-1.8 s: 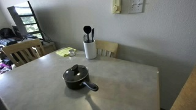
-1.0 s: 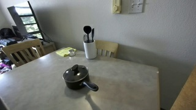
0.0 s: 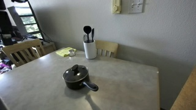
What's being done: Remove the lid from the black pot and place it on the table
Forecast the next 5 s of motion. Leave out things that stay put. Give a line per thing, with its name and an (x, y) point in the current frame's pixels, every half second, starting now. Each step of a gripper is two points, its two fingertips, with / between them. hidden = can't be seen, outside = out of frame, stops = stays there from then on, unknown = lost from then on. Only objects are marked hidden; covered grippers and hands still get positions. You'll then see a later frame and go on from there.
gripper: (10, 44)/outside (30, 50)/(18, 48) (59, 55)/(46, 53) (61, 55)/(48, 53) (63, 55)/(50, 53) (76, 61)/(63, 60) (79, 61)/(67, 62) (79, 69)/(66, 69) (83, 70)/(71, 70) (83, 69)/(74, 69) (80, 69)/(75, 69)

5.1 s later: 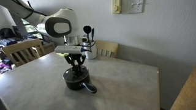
glass pot lid: (76, 74) (71, 69) (66, 63) (67, 62) (71, 61) (74, 59) (72, 59) (74, 62) (74, 62) (73, 62) (67, 60)
gripper: (80, 69)/(75, 69) (77, 66)/(72, 66) (70, 59)/(65, 58) (71, 59)/(67, 58) (77, 60)/(72, 60) (77, 56)/(73, 56) (75, 56)/(71, 56) (77, 58)/(73, 59) (76, 59)/(72, 59) (76, 59)/(72, 59) (70, 56)/(66, 57)

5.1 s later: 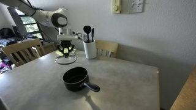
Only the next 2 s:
glass pot lid: (66, 59) (63, 65) (61, 67) stops
gripper: (69, 56)/(65, 56) (65, 62)/(61, 62) (65, 64)/(62, 63) (65, 64)/(60, 63) (64, 55)/(56, 55)

